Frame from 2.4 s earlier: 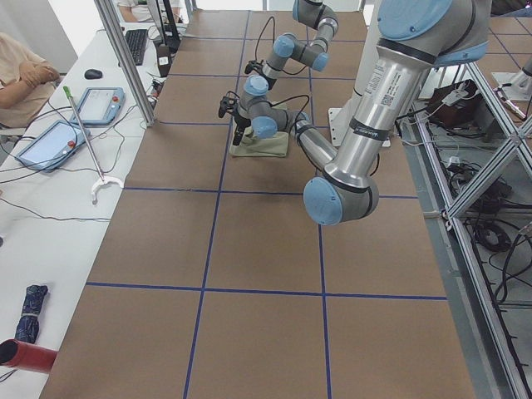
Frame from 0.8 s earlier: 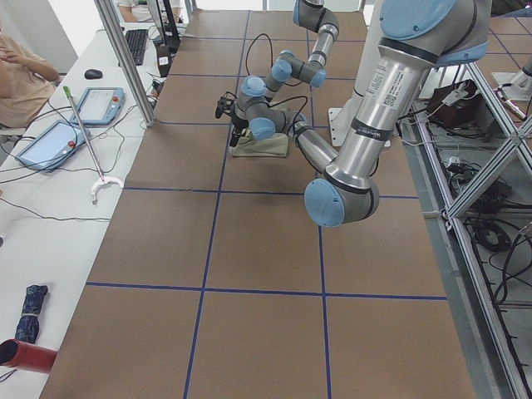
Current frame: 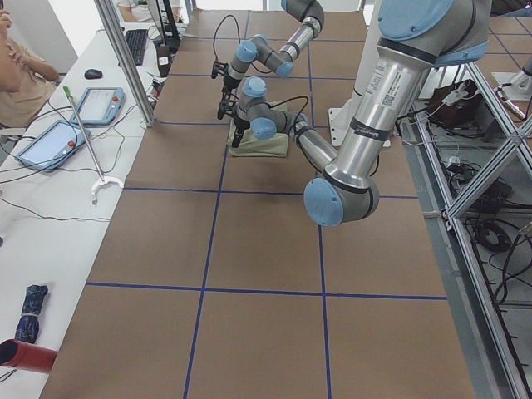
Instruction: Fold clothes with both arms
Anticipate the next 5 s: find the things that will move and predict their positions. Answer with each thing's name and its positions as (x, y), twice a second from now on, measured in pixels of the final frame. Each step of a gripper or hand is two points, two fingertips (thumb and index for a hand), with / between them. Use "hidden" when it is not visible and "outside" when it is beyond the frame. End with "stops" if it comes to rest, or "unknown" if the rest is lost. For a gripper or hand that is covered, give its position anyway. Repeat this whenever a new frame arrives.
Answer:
human hand on the left: (7, 22)/(4, 13) (7, 26)/(3, 18) (8, 30)/(3, 23) (8, 34)/(2, 29) (11, 29)/(11, 25) (13, 26)/(19, 21) (16, 29)/(23, 24) (18, 31)/(26, 29) (19, 32)/(28, 33) (17, 30)/(21, 27) (16, 27)/(15, 21)
human hand on the right: (14, 48)/(8, 41) (13, 43)/(7, 36) (12, 38)/(5, 32) (11, 33)/(4, 28) (12, 32)/(4, 29) (14, 31)/(5, 30) (15, 31)/(7, 29) (17, 32)/(9, 30) (18, 32)/(10, 30) (17, 29)/(10, 26) (16, 25)/(9, 21)
robot's left gripper: (234, 147)/(240, 130) (246, 150)/(252, 136) (246, 156)/(252, 143) (219, 157)/(224, 143) (207, 156)/(213, 142) (209, 155)/(216, 141) (210, 158)/(216, 144) stops
robot's right gripper: (222, 107)/(224, 94) (222, 105)/(224, 93) (223, 105)/(224, 93) (223, 105)/(225, 94) (227, 110)/(229, 99) (237, 120)/(240, 112) (234, 117)/(236, 110) (234, 114)/(234, 114) (232, 111)/(232, 111) (232, 103)/(232, 103) (232, 103)/(233, 100)

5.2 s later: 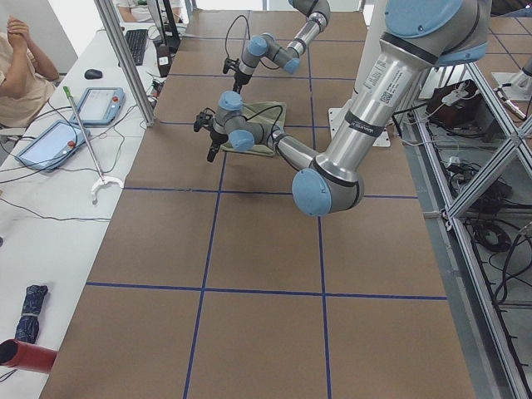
human hand on the left: (15, 26)/(12, 19) (16, 29)/(13, 21) (17, 32)/(14, 22) (17, 32)/(13, 22) (16, 32)/(13, 22) (16, 32)/(13, 22) (16, 32)/(13, 22) (15, 32)/(13, 22) (15, 32)/(14, 23) (16, 32)/(15, 23) (23, 40)/(22, 32)
robot's left gripper: (210, 162)/(217, 147) (206, 170)/(217, 156) (195, 215)/(212, 198) (221, 284)/(234, 257) (240, 299)/(246, 268) (236, 282)/(243, 252) stops
robot's right gripper: (230, 100)/(231, 94) (226, 64)/(225, 54) (234, 23)/(231, 15) (256, 14)/(254, 7) (265, 14)/(263, 7) (266, 9)/(265, 3) stops

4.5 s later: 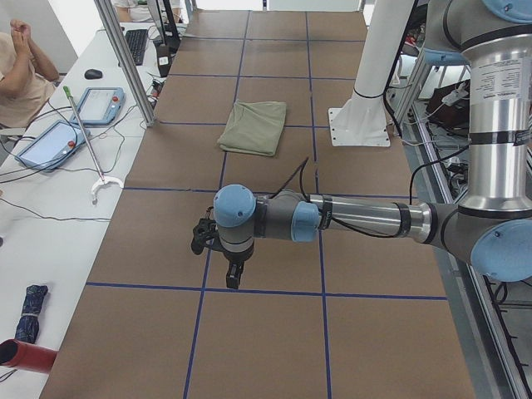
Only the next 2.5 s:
human hand on the left: (16, 32)/(15, 23) (23, 40)/(23, 32) (30, 48)/(30, 40) (34, 54)/(40, 48) (35, 53)/(42, 51) (35, 52)/(43, 53)
human hand on the right: (18, 26)/(12, 21) (17, 27)/(12, 20) (16, 27)/(12, 20) (24, 26)/(22, 18) (32, 24)/(32, 17) (37, 23)/(41, 17)

